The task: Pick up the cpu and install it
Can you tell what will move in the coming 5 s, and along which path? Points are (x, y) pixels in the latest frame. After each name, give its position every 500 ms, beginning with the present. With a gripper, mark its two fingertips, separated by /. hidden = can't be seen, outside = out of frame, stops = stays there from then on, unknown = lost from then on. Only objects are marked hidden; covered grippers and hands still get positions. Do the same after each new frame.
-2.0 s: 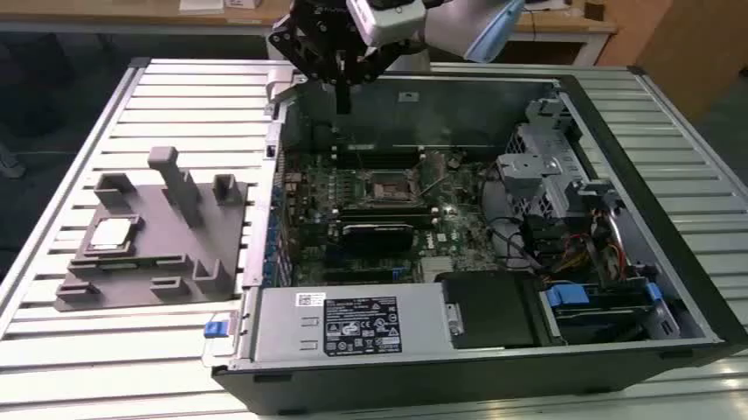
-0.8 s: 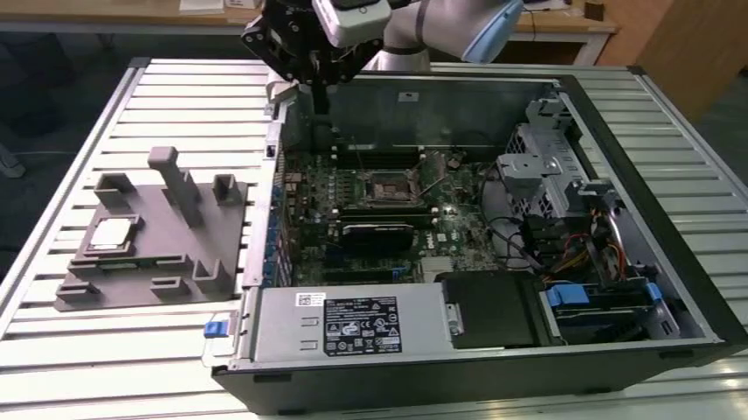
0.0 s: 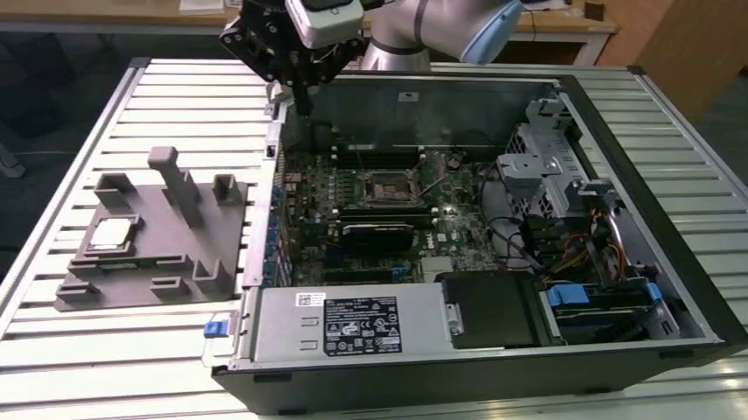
black robot gripper: (300, 114)/(309, 114) (288, 115)/(296, 115) (275, 115)/(283, 115) (258, 117)/(266, 116) (238, 118)/(246, 117) (216, 119)/(225, 118) (194, 120)/(204, 119) (172, 121)/(181, 120) (150, 122)/(159, 121) (128, 123)/(138, 122) (105, 125)/(117, 124)

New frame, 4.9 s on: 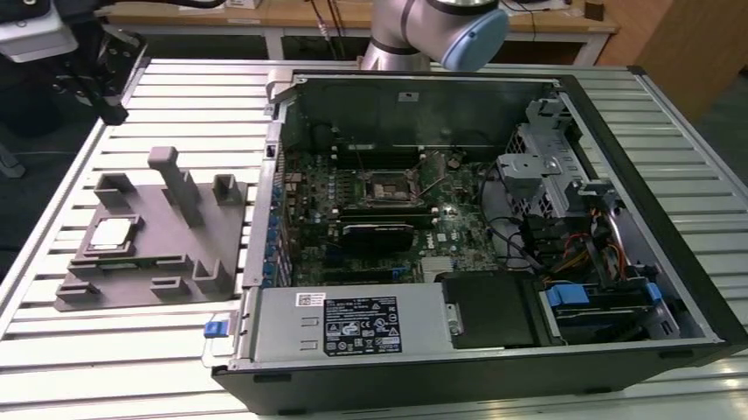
black robot gripper: (110, 125)/(120, 124) (84, 126)/(101, 124) (56, 127)/(87, 125) (26, 128)/(76, 126) (8, 129)/(68, 126) (1, 129)/(61, 127) (0, 131)/(59, 128) (0, 133)/(59, 130) (0, 137)/(61, 134) (0, 141)/(64, 137) (0, 144)/(66, 141)

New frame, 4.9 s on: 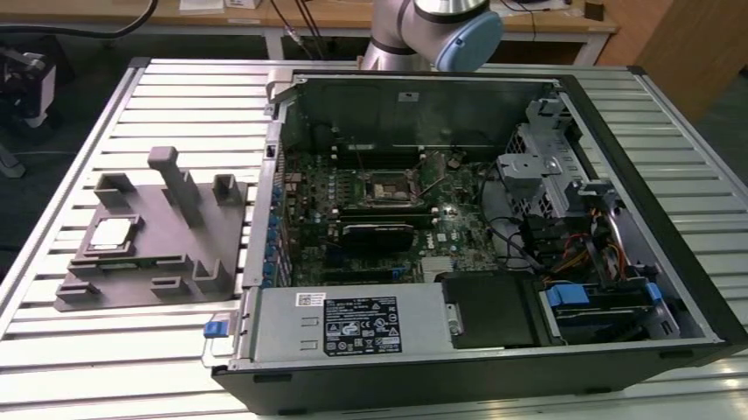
black robot gripper: (0, 144)/(65, 140) (0, 147)/(68, 144) (1, 152)/(71, 148) (3, 156)/(73, 152) (6, 160)/(76, 157) (9, 167)/(78, 163) (13, 172)/(81, 168) (16, 176)/(83, 173) (19, 181)/(84, 177) (24, 186)/(88, 183) (30, 191)/(93, 187)

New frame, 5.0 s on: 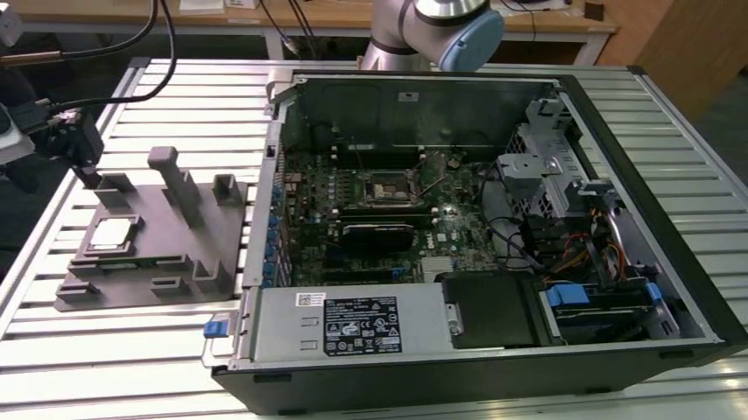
black robot gripper: (30, 191)/(93, 187) (33, 194)/(96, 190) (36, 197)/(98, 192) (38, 198)/(99, 193) (39, 200)/(100, 195) (42, 202)/(103, 197) (49, 207)/(107, 202) (55, 212)/(112, 208) (59, 216)/(115, 212) (63, 220)/(118, 216) (66, 223)/(121, 219)

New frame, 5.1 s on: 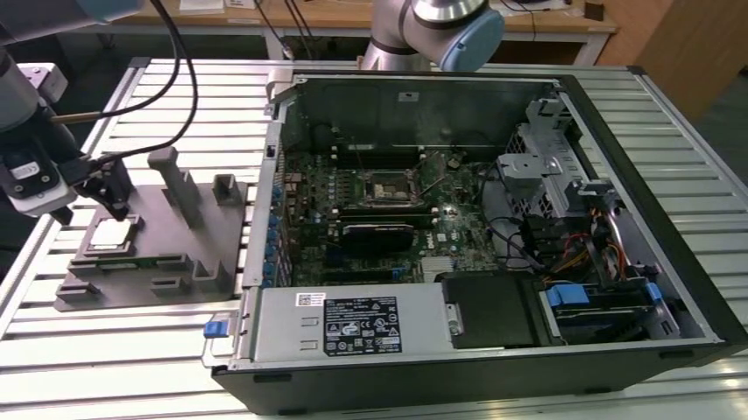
black robot gripper: (67, 224)/(122, 219) (69, 226)/(124, 222) (72, 228)/(126, 224) (75, 230)/(128, 227) (77, 232)/(130, 229) (79, 233)/(131, 230) (80, 234)/(132, 231) (83, 235)/(132, 233) (86, 237)/(133, 234) stops

